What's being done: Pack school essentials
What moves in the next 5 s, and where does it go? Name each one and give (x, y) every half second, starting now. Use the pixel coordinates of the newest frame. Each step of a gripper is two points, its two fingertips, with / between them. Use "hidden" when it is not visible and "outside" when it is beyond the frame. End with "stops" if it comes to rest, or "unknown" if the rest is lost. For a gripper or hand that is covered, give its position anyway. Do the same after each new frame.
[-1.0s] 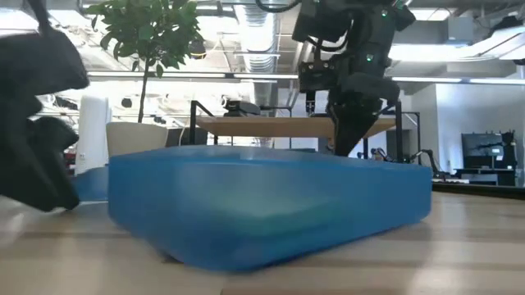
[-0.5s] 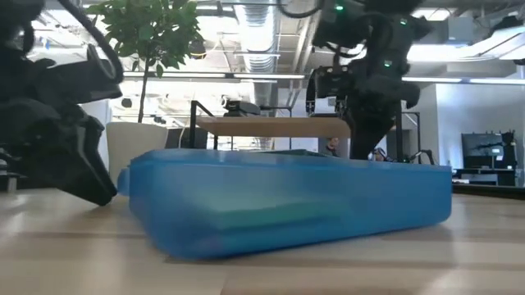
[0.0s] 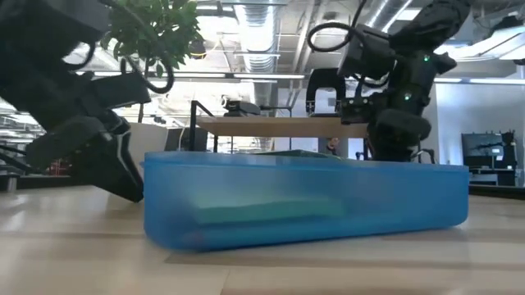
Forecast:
translucent blue pencil case: (299, 201) (310, 199) (319, 198) (326, 198) (331, 197) (316, 173) (310, 154) (305, 145) (293, 156) (279, 172) (271, 185)
robot's left gripper: (144, 191)/(142, 199) (163, 191)/(161, 198) (185, 193)/(185, 197) (196, 187)/(197, 191) (204, 179)/(204, 183) (223, 133)/(223, 133) (225, 76)/(220, 69) (199, 38)/(182, 21) (210, 89)/(190, 75) (238, 104)/(216, 87) (224, 170)/(213, 175)
robot's right gripper: (370, 191)/(370, 191) (366, 197)/(366, 197) (372, 198)/(372, 198) (361, 193)/(361, 193) (353, 180)/(353, 180) (346, 142)/(346, 142) (353, 103)/(353, 104) (340, 47)/(340, 48) (335, 112)/(335, 113) (351, 172)/(350, 173) (330, 173)/(330, 174)

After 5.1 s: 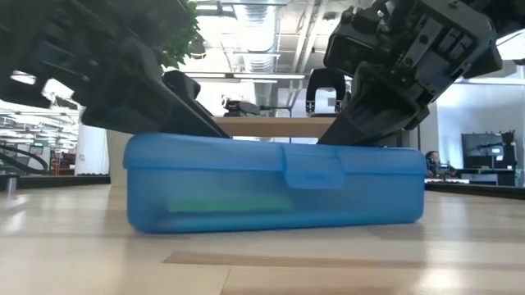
translucent blue pencil case: (273, 184) (306, 185) (318, 184) stops
robot's left gripper: (225, 168)/(215, 173) (221, 145)/(216, 151) (207, 30)/(199, 21) outside outside outside (130, 58)/(130, 58) (130, 60)/(130, 60) stops
robot's right gripper: (332, 173)/(331, 174) (332, 157)/(331, 160) (331, 30)/(327, 37) (340, 27)/(338, 30) (373, 39)/(372, 40) (401, 59)/(401, 59) (404, 80)/(404, 80) stops

